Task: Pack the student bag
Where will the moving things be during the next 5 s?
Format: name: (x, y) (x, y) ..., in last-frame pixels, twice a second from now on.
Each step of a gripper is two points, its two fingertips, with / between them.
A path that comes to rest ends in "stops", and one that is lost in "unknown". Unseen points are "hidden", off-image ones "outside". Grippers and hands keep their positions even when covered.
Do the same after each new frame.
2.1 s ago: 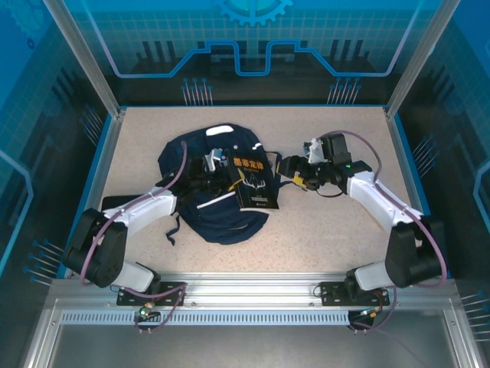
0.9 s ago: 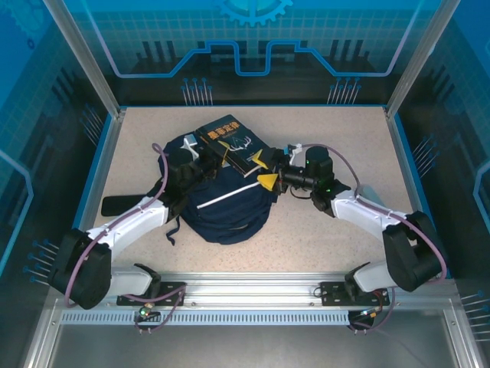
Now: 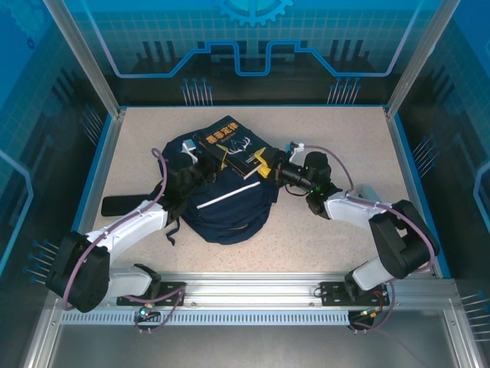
black book with orange title: (231, 146) (245, 159) (285, 161) (304, 169) (309, 165) (308, 165) (310, 166) (309, 167) (293, 174) (271, 176) (250, 172)
navy blue backpack: (219, 182) (219, 182) (219, 182) (219, 182) (219, 182) (219, 182) (219, 180) (219, 177) (223, 174) (226, 173) (227, 173)
robot's left gripper: (226, 153)/(226, 149) (222, 170)/(227, 158) (213, 189)/(238, 187) (228, 198)/(246, 211) (232, 197)/(244, 211) (229, 196)/(239, 210) (236, 195)/(238, 197) (233, 170)/(235, 171) (235, 155)/(236, 155) (238, 148)/(239, 148) (239, 149)/(240, 150)
robot's right gripper: (256, 154)/(256, 162) (259, 163)/(259, 166) (299, 162)/(301, 164) (314, 172)/(316, 174) (317, 167)/(319, 170) (317, 167)/(319, 170) (319, 167)/(321, 170) (321, 169)/(323, 172) (309, 180)/(311, 182) (279, 179)/(280, 182) (262, 178)/(263, 181)

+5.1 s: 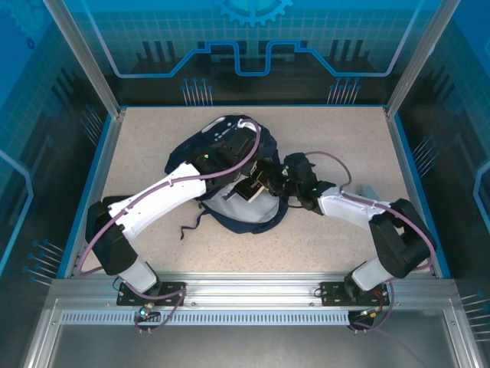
black book with orange title: (246, 172) (234, 170) (230, 169) (227, 166) hidden hidden hidden hidden hidden hidden hidden
robot's left gripper: (239, 149)/(240, 149) (239, 149)/(240, 149) (239, 149)/(240, 150) (239, 149)/(240, 150) (248, 153)/(249, 154) (244, 157)/(264, 159) (199, 201)/(217, 197) (202, 216)/(209, 216) (203, 216)/(211, 216) (209, 213)/(219, 214) (211, 212)/(222, 214)
robot's right gripper: (259, 178)/(261, 181) (244, 177)/(252, 186) (245, 183)/(249, 188) (237, 178)/(245, 186) (272, 183)/(284, 194) (297, 184)/(312, 195) (267, 185)/(283, 192) (258, 188)/(275, 195) stops

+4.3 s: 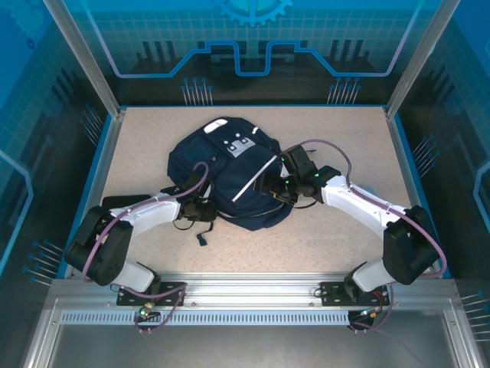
robot's left gripper: (206, 214)/(212, 214) (213, 213)/(222, 214) (215, 210)/(220, 211) (216, 211)/(217, 211) (226, 209)/(227, 209) (231, 211)/(240, 212) (188, 195)/(209, 186) (173, 203)/(193, 189) (169, 209)/(189, 193) (175, 209)/(193, 192) (192, 209)/(206, 194)
robot's right gripper: (258, 188)/(274, 195) (259, 188)/(276, 195) (260, 189)/(276, 196) (261, 195)/(276, 201) (257, 194)/(270, 200) (262, 189)/(276, 193) (236, 208)/(253, 204) (224, 218)/(238, 217) (224, 222)/(235, 223) (229, 218)/(235, 219) (238, 218)/(239, 218)

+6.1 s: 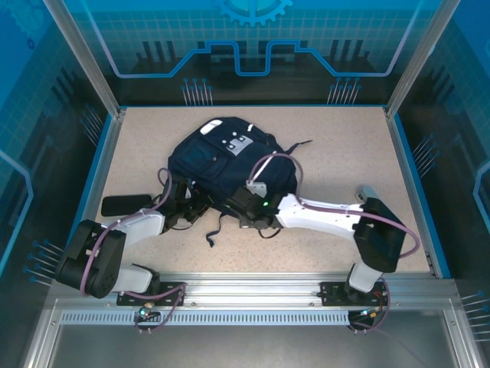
robot's left gripper: (210, 203)/(210, 203) (207, 200)/(208, 200) (212, 199)/(212, 198) (212, 199)/(212, 198) (212, 199)/(212, 199) (212, 199)/(213, 198) (211, 199)/(211, 198) (197, 189)/(202, 185) (184, 198)/(195, 185) (196, 208)/(202, 197) (202, 205)/(203, 204)
robot's right gripper: (253, 215)/(254, 215) (268, 215)/(278, 214) (238, 220)/(253, 217) (247, 222)/(253, 221) (245, 219)/(253, 217) (255, 217)/(255, 217) (277, 214)/(277, 214) (253, 215)/(253, 215) (221, 214)/(221, 214) (221, 215)/(221, 215) (231, 214)/(231, 214)

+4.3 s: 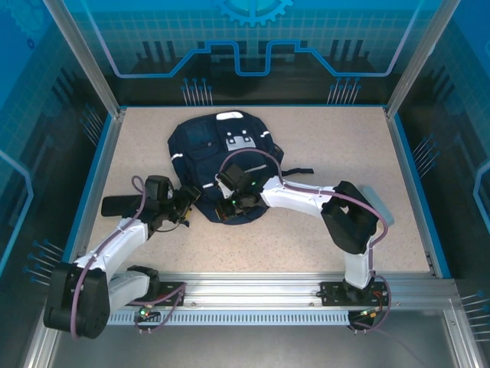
navy blue backpack: (226, 166) (226, 166) (226, 166) (226, 166) (226, 165) (228, 165) (242, 169) (251, 171) stops
robot's left gripper: (191, 208)/(198, 195) (200, 208)/(204, 201) (201, 206)/(202, 204) (201, 205)/(201, 204) (201, 205)/(201, 204) (203, 204)/(203, 203) (201, 194)/(202, 193) (184, 192)/(193, 183) (196, 212)/(203, 203) (203, 207)/(209, 200) (206, 210)/(210, 205)
robot's right gripper: (221, 215)/(221, 215) (224, 217)/(224, 217) (250, 211)/(250, 211) (251, 211)/(258, 208) (254, 212)/(257, 211) (272, 203)/(273, 202) (249, 220)/(250, 220) (231, 220)/(231, 220) stops

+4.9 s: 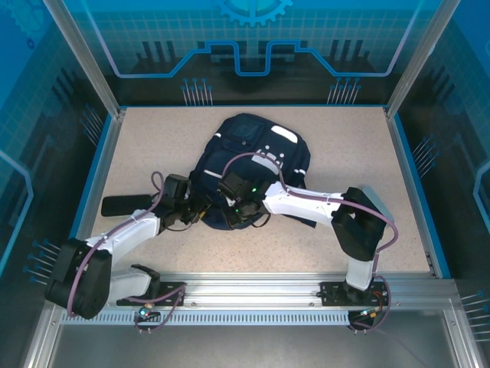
robot's left gripper: (205, 210)/(210, 204) (208, 209)/(209, 208) (206, 205)/(206, 205) (202, 205)/(203, 204) (204, 206)/(204, 205) (202, 204)/(216, 198) (234, 186)/(255, 196) (257, 184)/(271, 203) (255, 183)/(267, 199) (259, 185)/(260, 187) (256, 182)/(258, 183)
robot's right gripper: (231, 220)/(232, 219) (235, 219)/(236, 218) (260, 216)/(260, 216) (283, 205)/(283, 205) (291, 197)/(291, 197) (290, 187)/(305, 186) (300, 178)/(324, 182) (314, 176)/(337, 185) (314, 176)/(336, 186) (301, 179)/(316, 187) (280, 169)/(288, 176)

